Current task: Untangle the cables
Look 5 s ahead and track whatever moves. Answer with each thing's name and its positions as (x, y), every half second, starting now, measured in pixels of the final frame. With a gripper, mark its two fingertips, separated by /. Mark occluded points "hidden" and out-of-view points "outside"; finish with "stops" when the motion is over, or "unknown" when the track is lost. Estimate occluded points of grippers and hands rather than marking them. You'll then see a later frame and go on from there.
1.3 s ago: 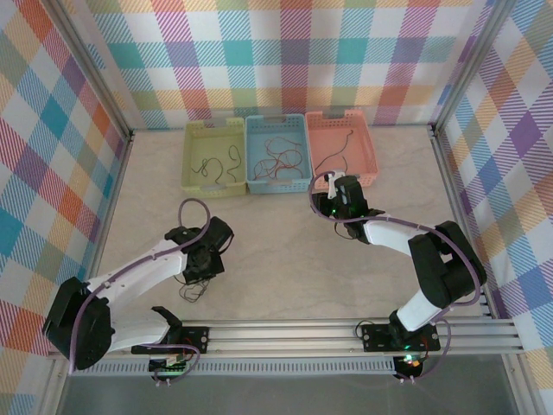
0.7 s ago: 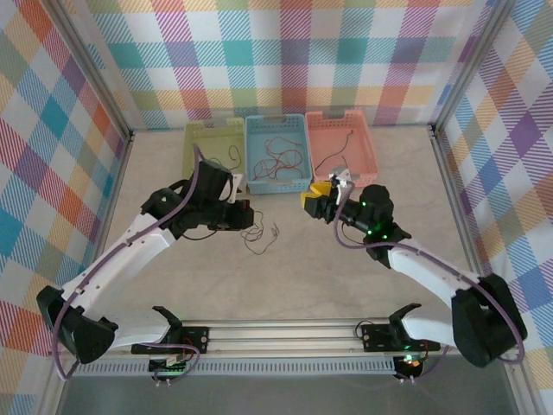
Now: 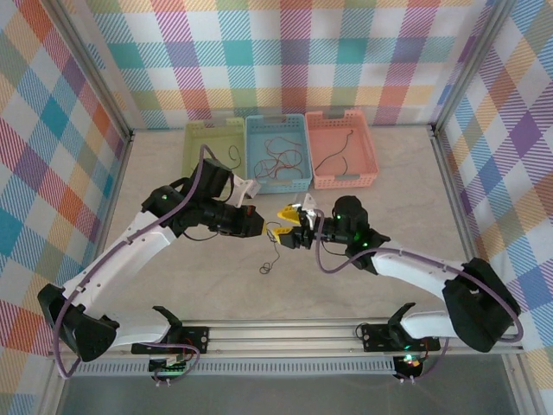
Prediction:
thin black cable: (271, 246) (277, 243) (274, 252) (277, 243) (281, 230) (283, 221) (276, 205) (287, 198) (293, 192) (288, 189) (285, 185)
robot's left gripper: (265, 230)/(265, 230) (269, 234)/(270, 234) (264, 224)/(264, 224) (269, 207)/(269, 207) (272, 205)/(273, 205) (274, 205)/(274, 205) (280, 177)/(280, 177) (278, 171)/(279, 171) (278, 162)/(278, 162) (277, 156)/(278, 156) (278, 156)/(278, 156)
robot's right gripper: (272, 230)/(278, 216) (264, 207)/(271, 198) (307, 188)/(315, 187) (308, 199)/(316, 189) (287, 231)/(290, 214) (273, 226)/(275, 211) (266, 241)/(267, 235) (272, 236)/(278, 220) (282, 240)/(290, 210) (281, 235)/(291, 216) (286, 240)/(296, 212)

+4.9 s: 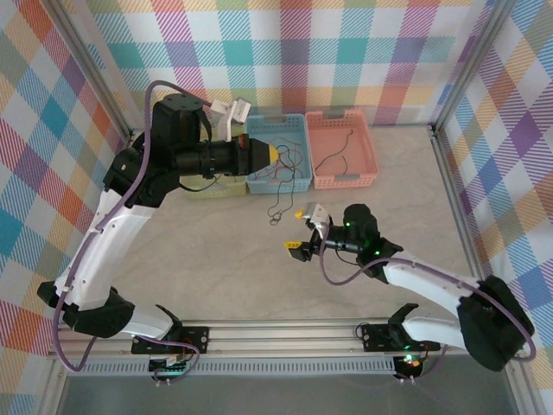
thin black cable: (283, 186) (288, 184) (287, 178) (272, 179) (229, 147) (222, 152) (225, 166) stops
robot's left gripper: (277, 155)/(277, 155) (278, 156)/(278, 156) (278, 155)/(279, 155) (263, 136)/(263, 136) (218, 105)/(218, 105) (204, 141)/(220, 131) (161, 188)/(191, 176) (168, 209)/(199, 203) (173, 210)/(202, 207) (177, 205)/(206, 204) (178, 206)/(207, 205)
robot's right gripper: (285, 242)/(295, 217) (284, 225)/(296, 201) (280, 202)/(286, 195) (289, 215)/(299, 206) (290, 215)/(303, 205) (290, 217)/(305, 206) (308, 200)/(335, 187) (355, 204)/(387, 201) (369, 209)/(399, 211) (368, 200)/(397, 201) (366, 198)/(395, 198)

